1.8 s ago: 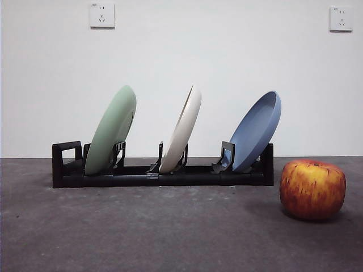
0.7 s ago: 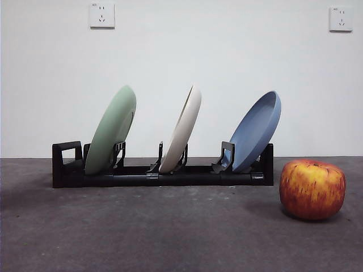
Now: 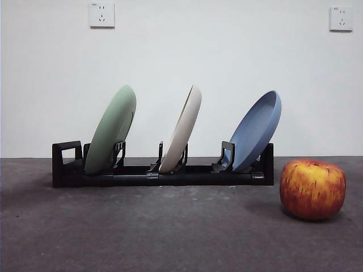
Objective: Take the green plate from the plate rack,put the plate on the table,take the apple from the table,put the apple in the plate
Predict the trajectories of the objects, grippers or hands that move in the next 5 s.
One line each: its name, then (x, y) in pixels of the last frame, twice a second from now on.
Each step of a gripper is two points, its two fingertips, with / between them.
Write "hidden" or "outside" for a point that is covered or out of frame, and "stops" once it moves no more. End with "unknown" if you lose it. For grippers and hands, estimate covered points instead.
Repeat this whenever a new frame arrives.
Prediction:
green plate: (111, 130) (111, 130) (111, 130) (111, 130) (110, 130) (118, 101) hidden hidden (23, 84) (86, 156) (108, 194)
left gripper: outside outside (86, 45)/(125, 28) (108, 76)/(141, 66) (115, 89)/(134, 88) (128, 67)/(139, 71) outside outside (26, 65)/(31, 72) (109, 140)/(118, 150) (134, 193)/(144, 206)

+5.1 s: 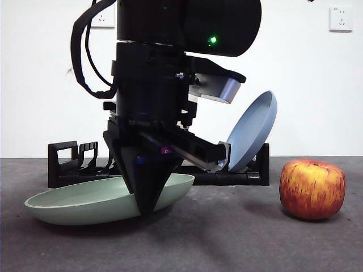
green plate: (109, 199) (113, 209) stops
red-yellow apple: (313, 189) (313, 189) (313, 189) (313, 189) (313, 189) (312, 189) (309, 164) (151, 55) (128, 139) (134, 174) (130, 183)
left gripper: (135, 201)/(145, 215) (128, 211)/(164, 246) outside outside outside outside outside outside outside outside outside
right gripper: outside outside outside outside (294, 117)/(357, 128) (282, 179)/(349, 185) (284, 156)/(340, 153) (130, 36)/(179, 66) (103, 133)/(155, 139) (108, 171)/(163, 171) (103, 180)/(159, 176)

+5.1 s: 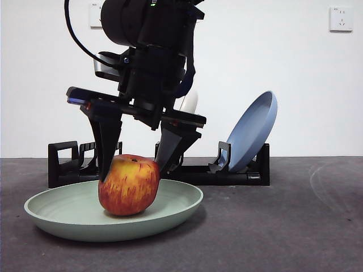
right gripper: (102, 182)/(158, 177) (99, 181)/(155, 176) (93, 181)/(166, 182) (115, 105)/(186, 117) (144, 31)/(211, 61) outside outside outside outside outside outside

